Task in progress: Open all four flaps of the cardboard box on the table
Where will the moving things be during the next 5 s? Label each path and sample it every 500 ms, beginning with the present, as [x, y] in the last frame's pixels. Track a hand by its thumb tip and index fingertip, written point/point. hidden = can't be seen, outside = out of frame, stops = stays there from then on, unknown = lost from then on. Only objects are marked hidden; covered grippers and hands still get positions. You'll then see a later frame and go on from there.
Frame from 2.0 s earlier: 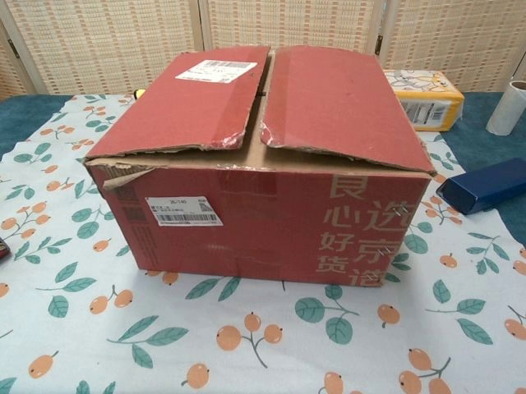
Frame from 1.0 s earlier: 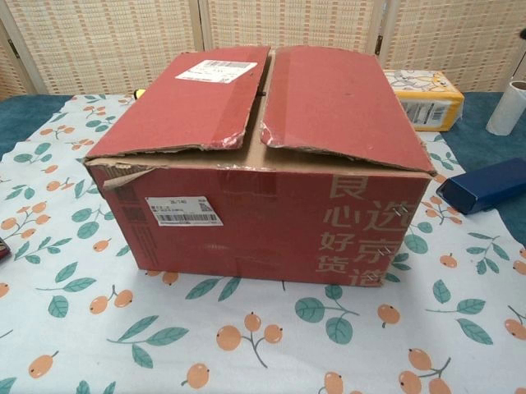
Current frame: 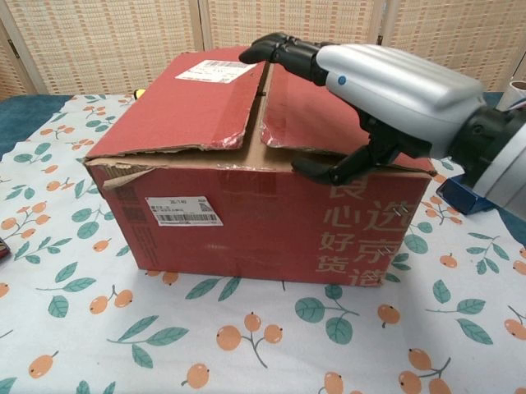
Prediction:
left robot hand: outside outside outside outside [0, 176]/[54, 96] [71, 172]/[133, 95] [151, 162]/[208, 84] [189, 141]/[244, 67] [211, 96]/[261, 11] [136, 48]/[177, 0] outside
right robot hand: [293, 164]/[241, 58] [270, 150]/[224, 46] [346, 64]/[316, 0] outside outside outside outside outside outside outside outside

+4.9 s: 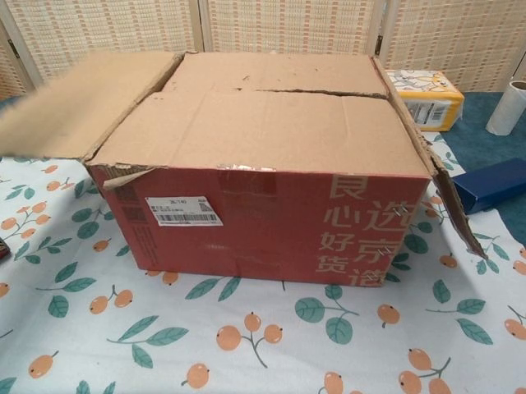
red cardboard box: [254, 163] [264, 167] [264, 167] [264, 167] [264, 167] [264, 167] [264, 167] [265, 151] [265, 151] [265, 167] [265, 167]
right robot hand: outside outside [354, 95]/[327, 21] [337, 85]/[308, 37] [331, 93]/[305, 39] [338, 98]/[316, 37] [329, 81]/[307, 18] [340, 0]/[321, 0] outside outside [335, 39]/[312, 4]

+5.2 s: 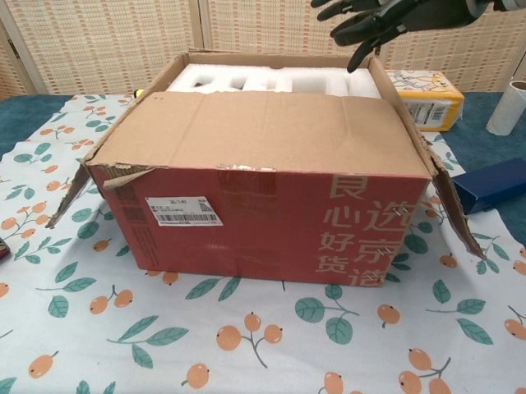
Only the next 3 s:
red cardboard box: [265, 167] [265, 167] [265, 167] [260, 149] [258, 144] [251, 213] [259, 194]
right robot hand: [335, 39]/[312, 4] [332, 76]/[308, 40] [338, 62]/[311, 30] [368, 0]/[337, 0] outside [501, 140]/[339, 7] [515, 132]/[444, 12]

